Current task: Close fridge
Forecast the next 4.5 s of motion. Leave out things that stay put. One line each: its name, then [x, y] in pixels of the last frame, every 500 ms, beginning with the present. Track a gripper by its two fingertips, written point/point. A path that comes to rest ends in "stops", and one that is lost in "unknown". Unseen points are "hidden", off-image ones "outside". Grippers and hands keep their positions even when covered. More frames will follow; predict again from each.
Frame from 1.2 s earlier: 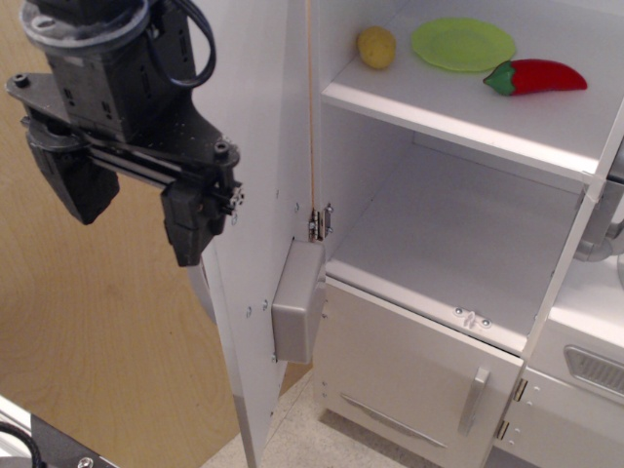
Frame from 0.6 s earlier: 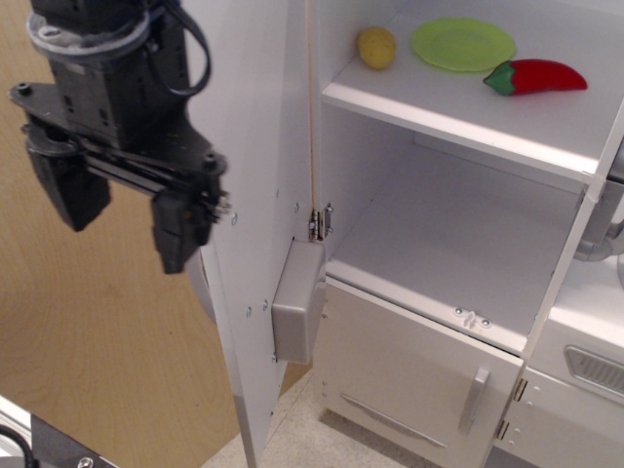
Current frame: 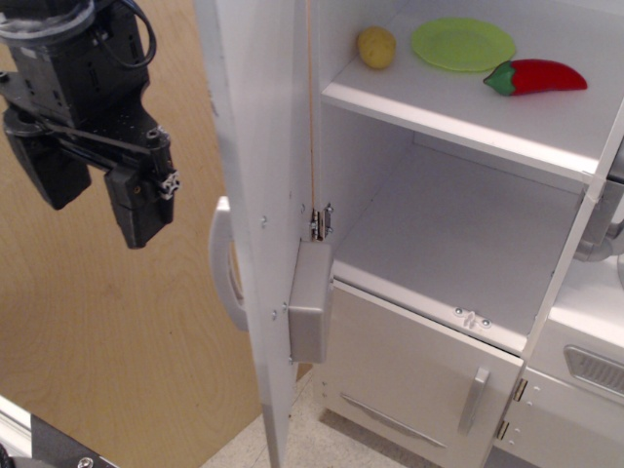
white fridge door with dispenser: [268, 190] [301, 200] [380, 200] [414, 183] [436, 176] [452, 170] [456, 166] stops
black two-finger gripper: [58, 208]/[136, 247] [139, 176]/[220, 211] [223, 152]/[304, 183] [280, 118]/[361, 142] [309, 108]/[389, 127] [343, 104]/[421, 118] [362, 101]/[439, 113] [374, 99]/[450, 108] [366, 110]/[443, 122] [342, 133]/[423, 146]

